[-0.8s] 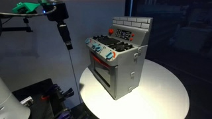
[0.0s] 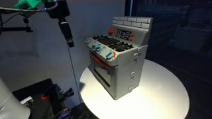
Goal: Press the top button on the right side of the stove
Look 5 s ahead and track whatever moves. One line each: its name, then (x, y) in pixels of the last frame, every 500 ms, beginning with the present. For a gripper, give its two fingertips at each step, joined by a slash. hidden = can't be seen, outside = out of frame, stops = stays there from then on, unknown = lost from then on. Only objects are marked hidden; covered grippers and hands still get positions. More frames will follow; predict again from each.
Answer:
black robot gripper: (72, 47)/(71, 46) (84, 39)/(83, 38) (97, 31)/(95, 30) (113, 31)/(111, 30) (123, 35)/(122, 34) (129, 37)/(127, 37) (129, 39)/(127, 38) (131, 40)/(129, 40) (133, 41)/(131, 40) (134, 41)/(132, 41) (135, 42)/(133, 41)

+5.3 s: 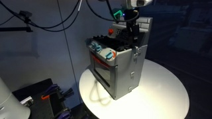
black robot gripper: (135, 42)/(133, 42) (136, 42)/(134, 41) (136, 42)/(134, 41) (137, 41)/(135, 41) (137, 41)/(136, 40) (138, 41)/(136, 40) (137, 41)/(135, 40) (131, 40)/(128, 38) (123, 37)/(118, 35) (117, 33)/(110, 30) (110, 27)/(103, 25)

